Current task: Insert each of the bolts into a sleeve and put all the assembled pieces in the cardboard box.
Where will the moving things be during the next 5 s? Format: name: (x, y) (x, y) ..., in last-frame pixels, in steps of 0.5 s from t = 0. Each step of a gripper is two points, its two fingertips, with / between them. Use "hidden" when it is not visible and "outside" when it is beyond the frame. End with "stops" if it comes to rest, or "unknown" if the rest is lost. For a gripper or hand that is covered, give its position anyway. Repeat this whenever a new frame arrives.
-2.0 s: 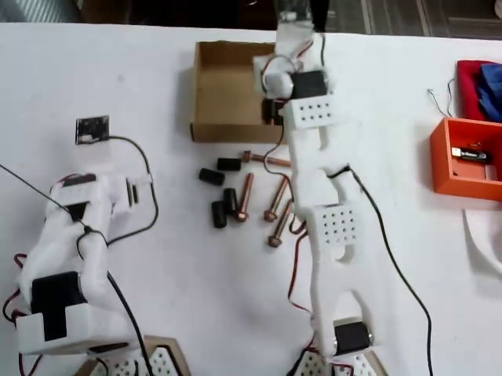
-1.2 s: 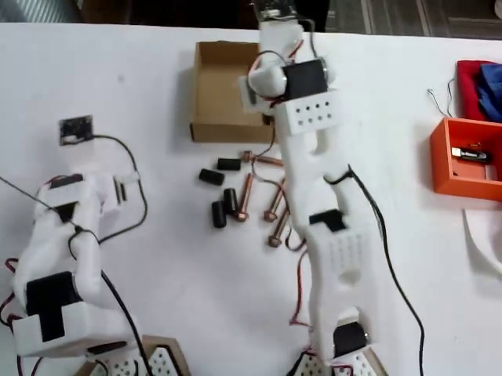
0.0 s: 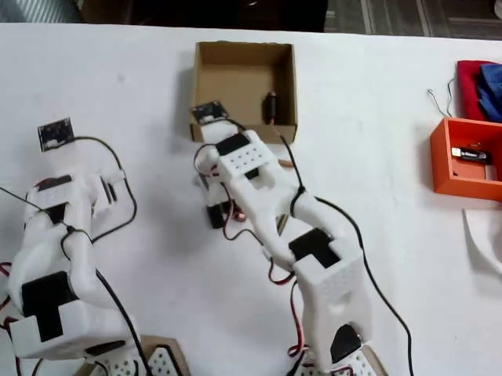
black sleeve: (230, 201) (230, 201) hidden hidden hidden hidden hidden (460, 207) stops
left gripper: (81, 193)/(95, 190) (81, 193)/(95, 190) (81, 193)/(95, 190) (81, 193)/(95, 190) (81, 193)/(95, 190) (85, 193)/(99, 191) (121, 194)/(137, 195) (223, 198)/(239, 206) (245, 193)/(258, 201) (246, 185)/(255, 191) (223, 179)/(229, 185)
right gripper: (222, 210)/(238, 203) (221, 210)/(238, 203) (221, 213)/(239, 207) (223, 213)/(239, 207) (224, 213)/(239, 207) (241, 198)/(255, 193) (321, 157)/(336, 155) (431, 199)/(445, 205) (454, 207)/(468, 214) stops

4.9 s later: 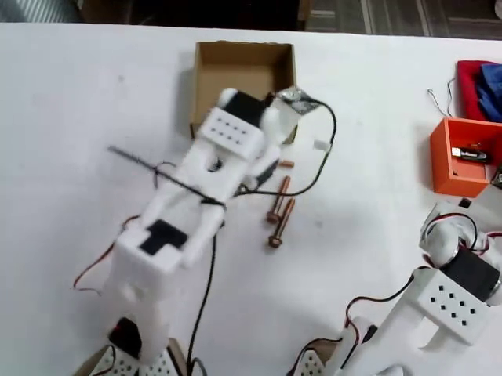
black sleeve: (464, 206) (446, 200) (416, 190) (413, 193) (376, 183) (340, 173) (317, 168) stops
copper bolt: hidden (145, 186) (143, 203) (143, 200) (142, 195) (141, 190) (140, 186) stops
left gripper: (246, 179)/(253, 183) (128, 182)/(129, 190) (128, 202)/(131, 211) (123, 194)/(129, 210) (121, 189)/(139, 199) (119, 185)/(149, 188) (117, 183)/(154, 181) (114, 186)/(154, 180) (111, 188)/(152, 179) (108, 187)/(149, 174) (107, 189)/(147, 177)
right gripper: (456, 207)/(470, 214) (438, 201)/(453, 207) (408, 193)/(424, 197) (405, 195)/(420, 199) (367, 186)/(384, 188) (330, 178)/(348, 177) (307, 173)/(326, 171) stops

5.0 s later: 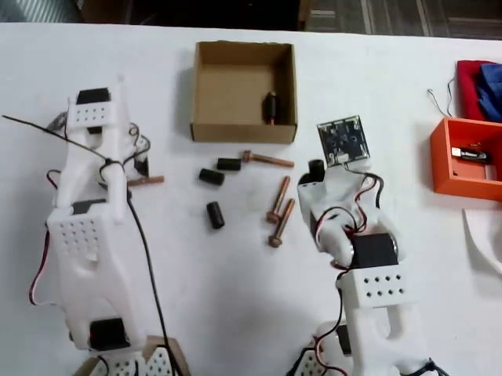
copper bolt: (139, 183) (135, 195) hidden (160, 172) (162, 171) (163, 171) (163, 171) (165, 171) (163, 172) (167, 168) hidden
left gripper: (107, 189)/(147, 177) (110, 194)/(137, 193) (122, 177)/(143, 181) (142, 160)/(160, 161) (155, 154)/(172, 155) (158, 159)/(174, 163) (159, 163)/(175, 168) (162, 162)/(173, 166) (161, 162)/(173, 165) (166, 161)/(174, 164) (162, 149)/(171, 152)

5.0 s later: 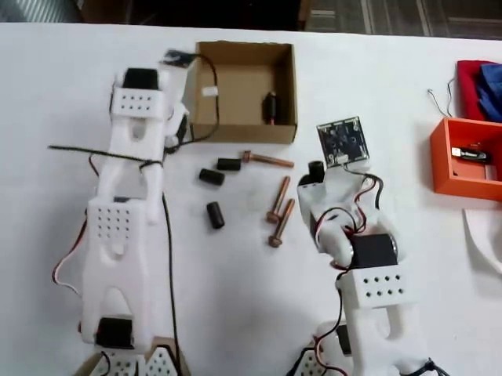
black sleeve: (316, 173) (321, 179) (319, 182) (307, 181) (295, 179) (301, 186) (304, 186) (306, 185) (307, 184) (299, 186) (298, 187)
copper bolt: hidden hidden (131, 130) (141, 132) (151, 133) (266, 136) (285, 128) (284, 135) (285, 140) (289, 136) (294, 156)
left gripper: (162, 149)/(171, 152) (135, 132)/(146, 134) (121, 122)/(133, 123) (125, 122)/(140, 120) (129, 121)/(146, 117) (249, 116)/(268, 116) (267, 109)/(289, 110) (267, 114)/(288, 115) (269, 119)/(290, 120) (270, 115)/(292, 116) (278, 135)/(298, 139)
right gripper: (307, 177)/(325, 175) (311, 179)/(330, 178) (309, 181)/(328, 179) (297, 180)/(316, 177) (285, 179)/(304, 175) (290, 184)/(310, 183) (293, 184)/(312, 183) (294, 184)/(314, 182) (295, 183)/(315, 181) (288, 186)/(307, 183) (287, 186)/(307, 183)

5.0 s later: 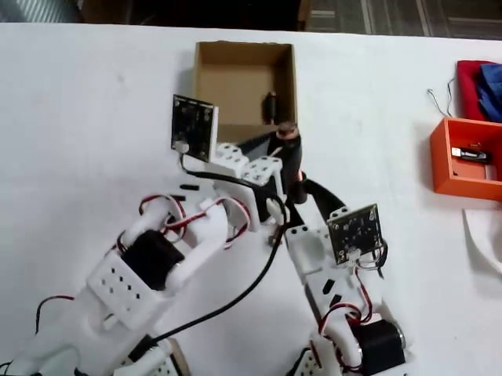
black sleeve: (298, 187) (296, 189) (295, 190) hidden hidden hidden (308, 175) (299, 132) hidden hidden hidden
copper bolt: (294, 156) (293, 172) (294, 183) (299, 188) (303, 186) (306, 180) (308, 174) (293, 111) (268, 48) (266, 70) (265, 81)
left gripper: (278, 135)/(298, 139) (278, 151)/(298, 156) (281, 162)/(303, 167) (289, 162)/(316, 170) (248, 162)/(274, 169) (172, 161)/(196, 165) (97, 161)/(118, 161) (83, 208)/(100, 206) (93, 227)/(109, 227) stops
right gripper: (287, 186)/(307, 183) (285, 187)/(305, 184) (285, 187)/(304, 185) (287, 187)/(307, 184) (290, 183)/(310, 180) (293, 177)/(315, 176) (297, 172)/(319, 171) (283, 113)/(303, 112) (262, 58)/(278, 56) (260, 80)/(275, 77) (260, 91)/(274, 89)

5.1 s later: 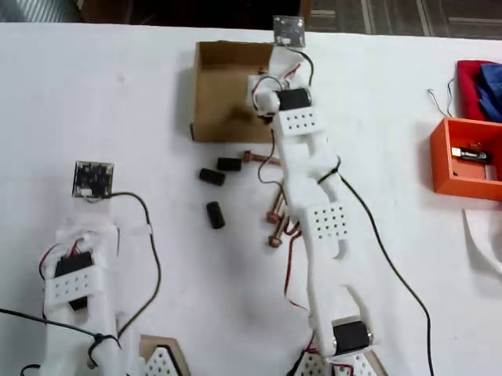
copper bolt: (264, 84) (262, 92) (260, 103) (260, 105) (260, 106) hidden hidden (266, 107) hidden (266, 107) (266, 107)
right gripper: (260, 93)/(274, 91) (257, 100)/(271, 97) (254, 110)/(268, 107) (254, 112)/(270, 108) (255, 113)/(272, 109) (256, 115)/(274, 111) (258, 116)/(276, 112) (271, 117)/(289, 115) (262, 134)/(280, 128) (223, 206)/(240, 196) (213, 219)/(229, 208)

